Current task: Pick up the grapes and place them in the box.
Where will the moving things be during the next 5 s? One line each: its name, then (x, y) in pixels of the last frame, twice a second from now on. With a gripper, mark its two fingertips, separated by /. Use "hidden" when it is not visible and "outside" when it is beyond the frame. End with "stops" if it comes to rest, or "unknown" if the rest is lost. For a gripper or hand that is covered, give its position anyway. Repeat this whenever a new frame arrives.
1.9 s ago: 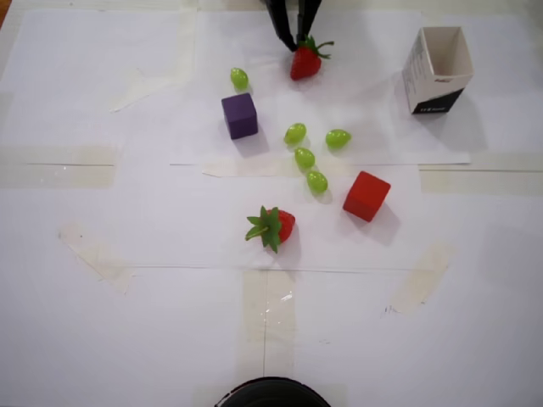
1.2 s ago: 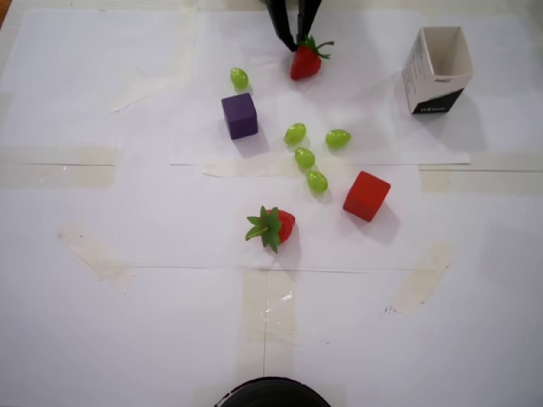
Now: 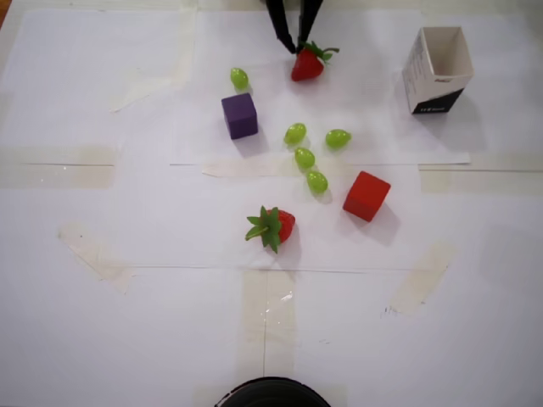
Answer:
green grape: (239, 79) (239, 79) (239, 79) (239, 79) (239, 79) (239, 79) (240, 79) (247, 72) (286, 31) (399, 25) (459, 24)
black robot gripper: (294, 52)/(300, 52) (260, 47)/(266, 48) (232, 45)/(240, 47) (228, 56)/(247, 51) (223, 69)/(253, 59) (220, 83)/(255, 72) (223, 89)/(255, 79) (239, 79)/(256, 74) (279, 37)/(294, 31) (393, 30)/(406, 21) (455, 30)/(466, 19)

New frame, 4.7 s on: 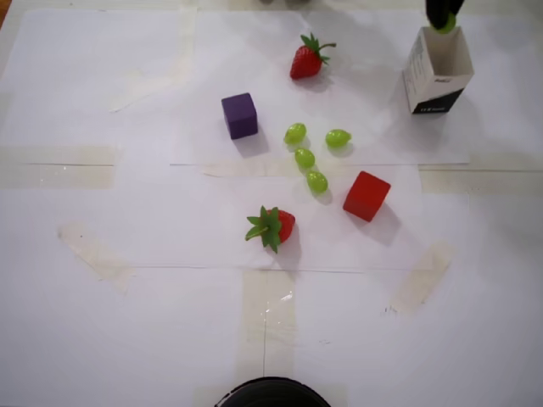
green grape: (444, 22) (460, 26) (462, 31) hidden hidden hidden hidden hidden hidden hidden hidden
green grape: (295, 134) (295, 134) (295, 134) (295, 134) (295, 134) (298, 135) (300, 134) (304, 133) hidden hidden (476, 24)
black robot gripper: (439, 27)/(451, 17) (455, 33)/(467, 21) (455, 40)/(468, 25) (445, 59)/(468, 34) (302, 95)/(343, 76) (285, 126)/(323, 114) (282, 138)/(317, 129) (289, 138)/(318, 129) (313, 126)/(329, 120) (378, 86)/(393, 78) (444, 46)/(457, 36)

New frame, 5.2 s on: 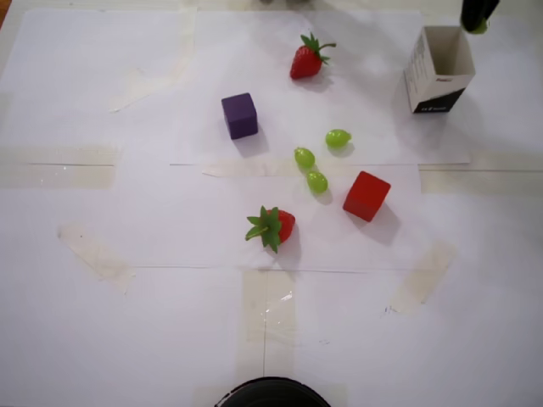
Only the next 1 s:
black robot gripper: (470, 30)/(483, 19) (432, 63)/(461, 42) (410, 83)/(448, 56)

